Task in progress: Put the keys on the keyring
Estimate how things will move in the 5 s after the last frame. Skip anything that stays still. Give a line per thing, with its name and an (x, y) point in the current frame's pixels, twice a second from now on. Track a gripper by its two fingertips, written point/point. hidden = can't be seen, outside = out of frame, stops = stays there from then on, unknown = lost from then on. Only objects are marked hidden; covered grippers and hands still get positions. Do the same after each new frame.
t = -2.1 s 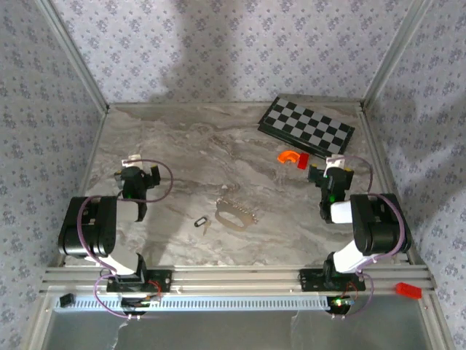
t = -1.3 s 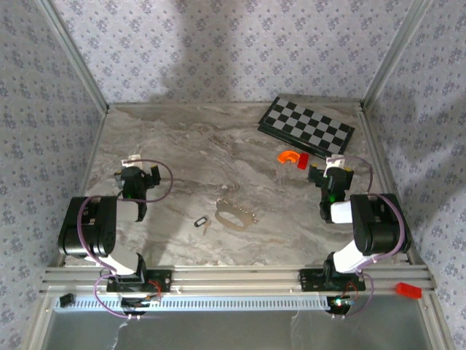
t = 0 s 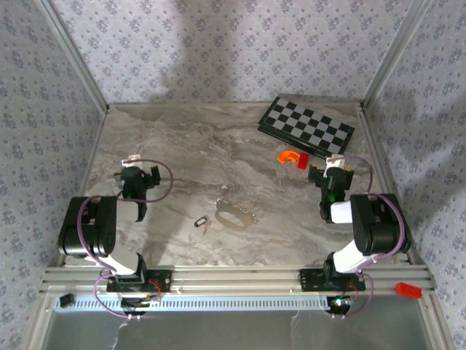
robot's left gripper: (125, 172)/(150, 167) (125, 172)/(150, 167) (125, 172)/(150, 167) (125, 172)/(150, 167) (125, 165)/(151, 158) (159, 185)/(184, 182) (184, 197)/(207, 199) (196, 198)/(214, 200) (208, 193)/(223, 196) (210, 193)/(226, 197) (190, 190)/(204, 189)
robot's right gripper: (317, 166)/(343, 169) (317, 166)/(343, 169) (317, 166)/(343, 169) (316, 165)/(342, 168) (303, 156)/(331, 157) (265, 168)/(291, 161) (255, 188)/(279, 181) (247, 200)/(267, 194) (250, 209)/(269, 205) (252, 205)/(270, 200) (233, 202)/(244, 197)

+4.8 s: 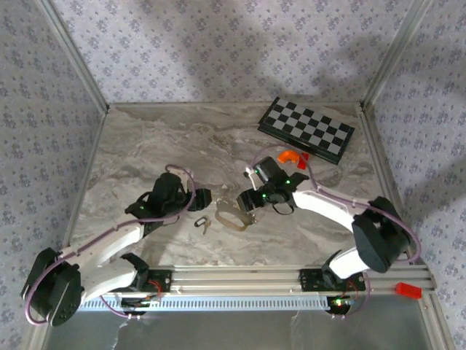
robot's left gripper: (194, 194)/(209, 194) (184, 193)/(198, 191) (181, 195)/(194, 192) (179, 195)/(193, 192) stops
robot's right gripper: (241, 204)/(256, 198) (222, 198)/(230, 194) (213, 201)/(218, 198) stops

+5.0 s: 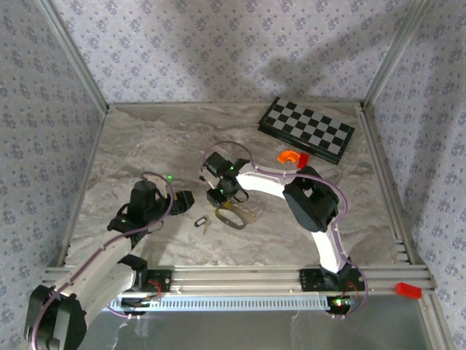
metal keyring plate with small rings: (234, 213) (235, 212) (235, 212) (235, 212) (235, 212) (235, 212) (235, 212) (235, 212) (235, 212) (226, 203) (224, 192)
robot's left gripper: (178, 198)/(191, 195) (177, 198)/(191, 195) (176, 198)/(190, 195) (176, 198)/(190, 195) (176, 198)/(190, 195) (173, 200)/(187, 196) (172, 199)/(186, 196) (172, 199)/(186, 196) (171, 199)/(185, 195) (178, 197)/(191, 197) (208, 194)/(217, 203)
robot's right gripper: (214, 202)/(219, 198) (213, 203)/(220, 194) (211, 193)/(218, 186) (220, 210)/(224, 200) (219, 209)/(220, 199) (217, 206)/(217, 196) (219, 206)/(218, 197) (219, 203)/(218, 199) (218, 200)/(218, 199) (219, 187)/(219, 187) (227, 187)/(227, 186)

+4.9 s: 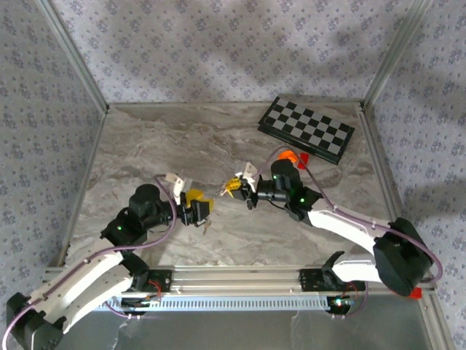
metal keyring plate with small rings: (223, 190) (226, 201) (231, 217) (232, 216) (233, 215) (233, 216) (232, 213) (226, 215) (227, 216) (229, 218) (231, 221)
robot's left gripper: (202, 194)/(212, 201) (219, 198)/(225, 207) (221, 199)/(225, 209) (230, 196)/(233, 206) (232, 201)/(233, 205) (233, 201)/(233, 202) (230, 199)/(230, 199) (224, 200)/(225, 201) (225, 202)/(225, 203) (224, 203)/(225, 204) (226, 207)/(226, 207)
robot's right gripper: (226, 188)/(226, 187) (233, 189)/(233, 189) (234, 199)/(234, 198) (236, 202)/(236, 202) (236, 202)/(236, 202) (237, 202)/(237, 202) (234, 209)/(235, 202) (231, 217)/(232, 206) (232, 222)/(233, 209) (235, 223)/(236, 213) (236, 218)/(237, 209)

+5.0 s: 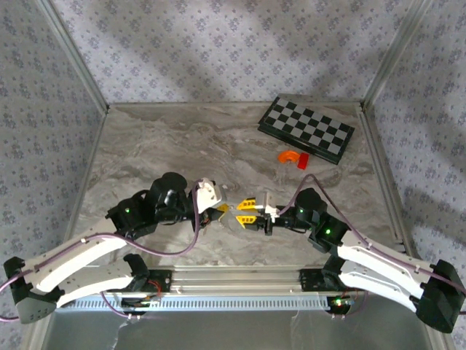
metal keyring plate with small rings: (231, 221) (232, 223) (233, 226) (232, 227) (234, 222) (236, 217) (237, 220) (242, 223) (241, 224) (236, 227) (234, 230)
robot's left gripper: (226, 207)/(226, 207) (231, 214)/(231, 214) (230, 215)/(231, 215) (232, 217)/(232, 217) (222, 202)/(226, 215) (229, 203)/(232, 213) (234, 202)/(236, 210) (238, 205)/(239, 211) (239, 209)/(239, 209) (234, 214)/(234, 214) (230, 216)/(230, 217)
robot's right gripper: (236, 218)/(237, 209) (236, 216)/(238, 206) (235, 218)/(236, 211) (235, 219)/(235, 215) (239, 214)/(239, 214) (242, 205)/(242, 204) (243, 207)/(243, 206) (242, 209)/(241, 208) (241, 212)/(241, 209) (236, 223)/(237, 215) (236, 226)/(237, 218)

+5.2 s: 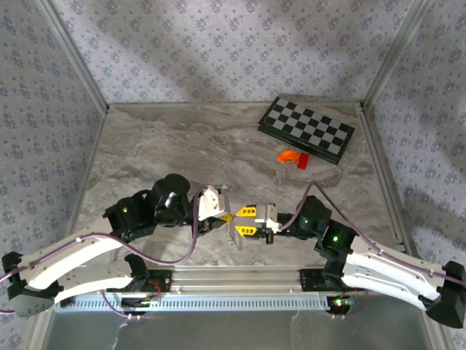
robot's left gripper: (230, 216)/(230, 216) (230, 216)/(230, 216) (230, 216)/(230, 217) (224, 206)/(228, 223) (226, 202)/(230, 216) (230, 205)/(232, 215) (233, 210)/(234, 214) (235, 212)/(235, 212) stops
robot's right gripper: (236, 227)/(237, 216) (234, 221)/(236, 213) (234, 217)/(234, 216) (238, 213)/(238, 213) (239, 212)/(239, 211) (239, 213)/(239, 212) (239, 213)/(239, 212) (241, 214)/(242, 209) (240, 219)/(242, 208) (239, 219)/(240, 211) (237, 216)/(238, 215)

